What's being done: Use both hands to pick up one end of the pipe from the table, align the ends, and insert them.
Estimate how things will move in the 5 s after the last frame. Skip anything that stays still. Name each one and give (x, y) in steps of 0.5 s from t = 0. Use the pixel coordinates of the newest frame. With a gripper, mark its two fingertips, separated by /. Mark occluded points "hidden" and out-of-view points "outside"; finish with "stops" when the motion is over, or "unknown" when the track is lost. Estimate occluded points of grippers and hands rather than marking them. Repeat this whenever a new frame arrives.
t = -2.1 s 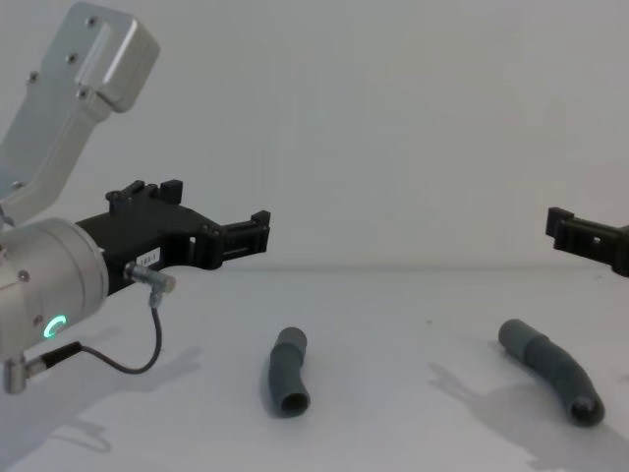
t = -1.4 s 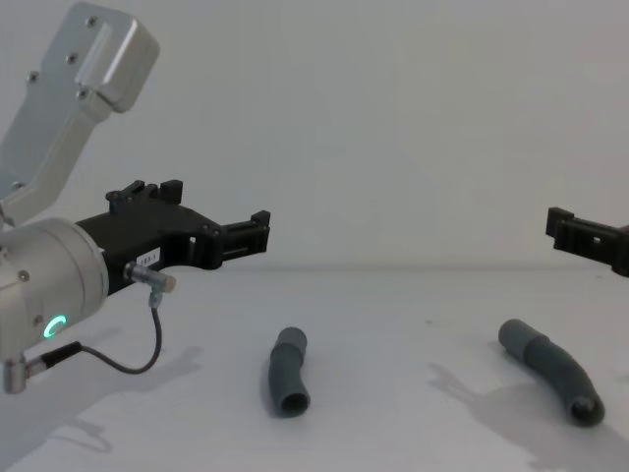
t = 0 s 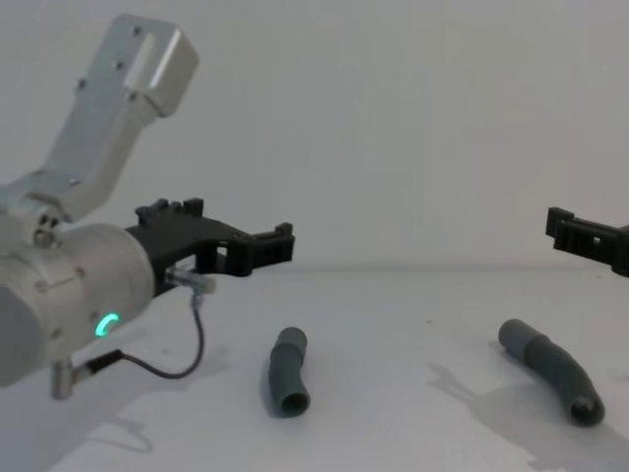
gray hose with white connector: (288, 369) (288, 369) (288, 369) (288, 369) (288, 369) (288, 369) (288, 369) (288, 369) (300, 370) (302, 372) (297, 369)
left gripper: (196, 211)/(286, 243) (211, 250)/(308, 276) (221, 283)/(322, 306) (231, 309)/(336, 330) (244, 308)/(344, 330) (256, 315)/(353, 344) (261, 325)/(357, 355) (266, 336)/(362, 367) (282, 343)/(351, 367) (292, 352)/(327, 363) (287, 350)/(320, 360)

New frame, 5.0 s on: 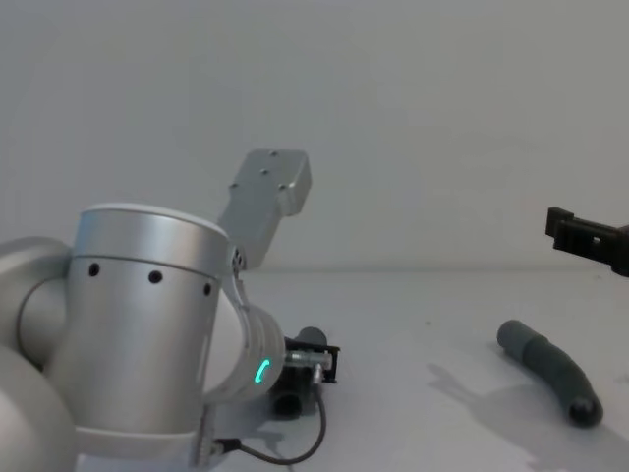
gray hose with white connector: (297, 369) (292, 365) (291, 317) (300, 277) (288, 256) (261, 243) (233, 230) (216, 229) (220, 245) (231, 262) (234, 268)
left gripper: (287, 350)/(320, 360) (283, 346)/(314, 356) (289, 303)/(317, 315) (304, 267)/(326, 279) (292, 248)/(311, 261) (264, 235)/(280, 250) (236, 222)/(250, 238) (218, 221)/(231, 238) (222, 236)/(236, 254) (233, 253)/(247, 271) (238, 258)/(251, 277)
right gripper: (553, 223)/(627, 197) (553, 223)/(627, 197) (553, 223)/(627, 197) (553, 223)/(627, 197) (553, 223)/(627, 197) (553, 223)/(627, 197) (553, 223)/(627, 197) (553, 223)/(627, 197) (553, 223)/(627, 197) (553, 223)/(627, 197) (544, 244)/(627, 220)

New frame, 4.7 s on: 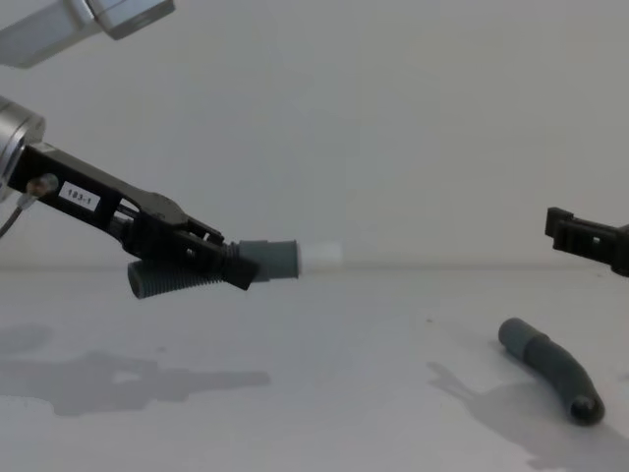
gray corrugated hose: (554, 367) (554, 367) (554, 367) (554, 367) (554, 367) (554, 367) (554, 367) (554, 367) (554, 371) (551, 368) (534, 317)
right gripper: (552, 223)/(627, 197) (539, 258)/(627, 235) (533, 286)/(620, 266) (528, 315)/(611, 298) (523, 344)/(602, 329) (524, 356)/(600, 339) (522, 362)/(590, 346) (530, 361)/(566, 350) (530, 359)/(555, 349) (527, 357)/(552, 348) (511, 310)/(534, 297)

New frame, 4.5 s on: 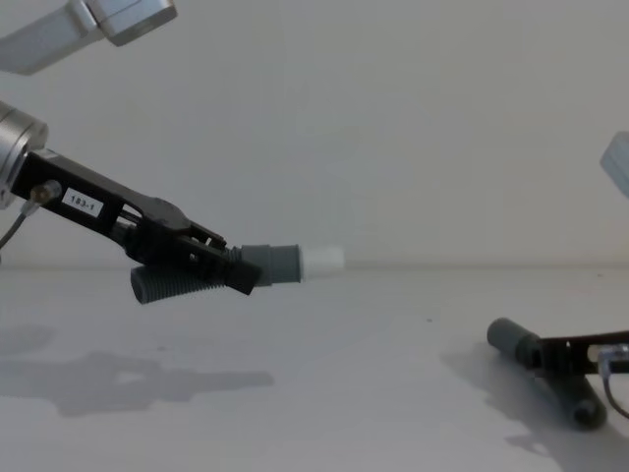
gray corrugated hose: (551, 368) (534, 317) (516, 266) (500, 221) (490, 202) (499, 206) (507, 223) (504, 236) (495, 244) (479, 258) (465, 265)
right gripper: (527, 357)/(552, 348) (511, 310)/(534, 297) (495, 264)/(517, 246) (481, 223)/(500, 200) (476, 205)/(490, 175) (489, 217)/(495, 176) (503, 241)/(502, 193) (503, 255)/(499, 206) (494, 261)/(489, 216) (477, 274)/(472, 231) (463, 281)/(457, 240)

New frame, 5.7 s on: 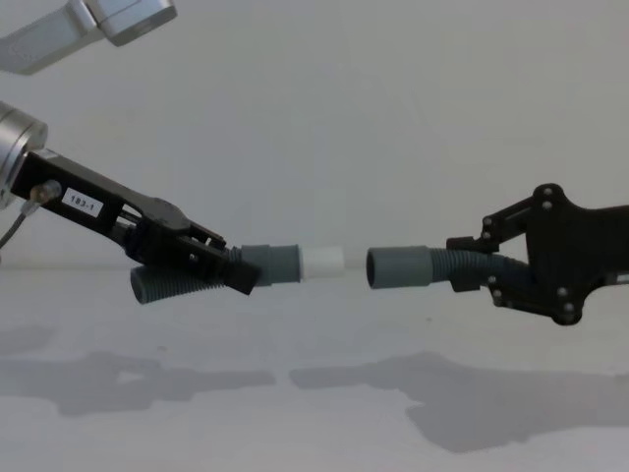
gray corrugated hose: (456, 268) (443, 264) (434, 264) (431, 262) stops
right gripper: (453, 283)/(449, 245) (440, 280)/(436, 242) (431, 280)/(428, 242) (428, 279)/(424, 241) stops

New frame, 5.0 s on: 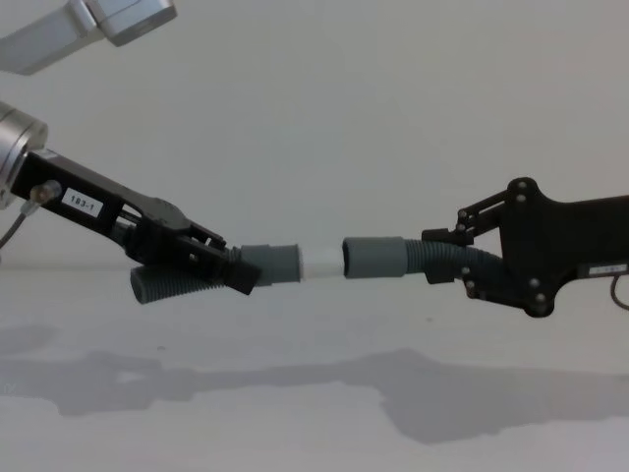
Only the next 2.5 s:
gray corrugated hose: (432, 258) (428, 258) (422, 259) (413, 264) (405, 267) (400, 267)
right gripper: (429, 275)/(425, 237) (426, 275)/(422, 236) (420, 275)/(416, 236) (411, 280)/(407, 241) (403, 284)/(399, 244) (397, 284)/(393, 244)

